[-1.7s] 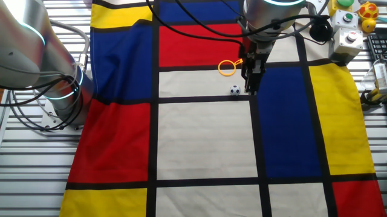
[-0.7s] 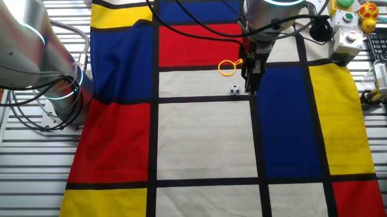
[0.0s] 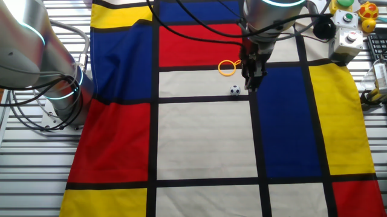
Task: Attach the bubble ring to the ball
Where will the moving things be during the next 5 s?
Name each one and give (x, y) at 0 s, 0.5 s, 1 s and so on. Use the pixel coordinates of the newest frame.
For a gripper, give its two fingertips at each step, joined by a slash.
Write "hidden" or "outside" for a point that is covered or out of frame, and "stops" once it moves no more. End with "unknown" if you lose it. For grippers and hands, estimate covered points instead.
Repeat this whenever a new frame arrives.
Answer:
gripper: (244, 66)/(249, 90) (244, 75)/(248, 83) (247, 75)/(247, 75) (254, 70)/(254, 70) (254, 62)/(254, 62) (255, 61)/(255, 61) (258, 58)/(258, 58) (258, 58)/(258, 58) (258, 58)/(258, 58) (258, 58)/(258, 58) (256, 55)/(256, 55)

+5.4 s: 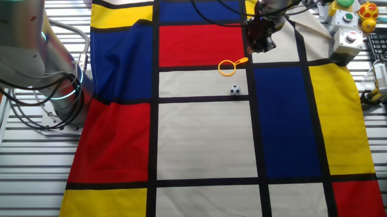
orange bubble ring wand: (232, 66) (232, 66) (232, 66) (232, 66) (232, 67) (232, 67) (232, 67) (238, 68) (240, 74) (239, 80) (238, 84)
gripper: (250, 55)/(250, 55) (242, 57)/(245, 61) (242, 59)/(245, 63) (241, 60)/(244, 64) (241, 61)/(244, 65) (240, 62)/(242, 64) (242, 62)/(244, 64) (249, 64)/(251, 66) (247, 71)/(249, 74) (246, 76)/(248, 78) (245, 80)/(247, 82)

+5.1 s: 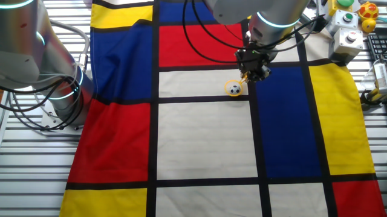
gripper: (245, 80)/(247, 82) (244, 81)/(247, 83) (244, 81)/(247, 83) (244, 81)/(247, 84) (244, 81)/(247, 83) (244, 81)/(247, 83) (244, 83)/(247, 85) (244, 83)/(247, 85) (244, 82)/(248, 86) (247, 73)/(251, 77) (251, 56)/(251, 56)

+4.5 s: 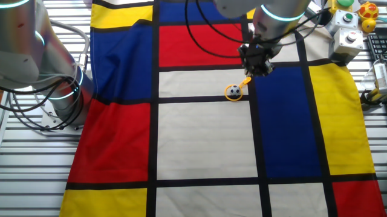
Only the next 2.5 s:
gripper: (247, 73)/(251, 77) (251, 56)/(251, 56) (248, 32)/(248, 32) (241, 21)/(241, 21) (232, 31)/(232, 31) (222, 38)/(222, 38)

